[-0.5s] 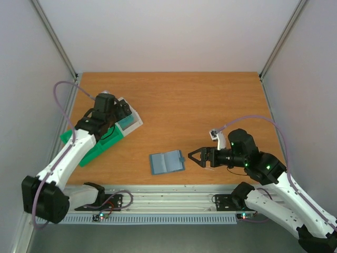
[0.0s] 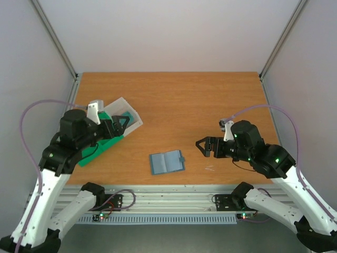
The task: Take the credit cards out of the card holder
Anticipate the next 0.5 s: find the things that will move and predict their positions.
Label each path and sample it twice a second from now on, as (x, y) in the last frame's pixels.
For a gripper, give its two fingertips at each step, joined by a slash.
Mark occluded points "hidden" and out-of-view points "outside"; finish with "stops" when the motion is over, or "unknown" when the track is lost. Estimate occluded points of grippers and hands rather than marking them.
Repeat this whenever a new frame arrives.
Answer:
robot's left gripper: (112, 120)/(129, 118) (119, 135)/(132, 137)
robot's right gripper: (196, 147)/(212, 138) (202, 141)/(220, 132)

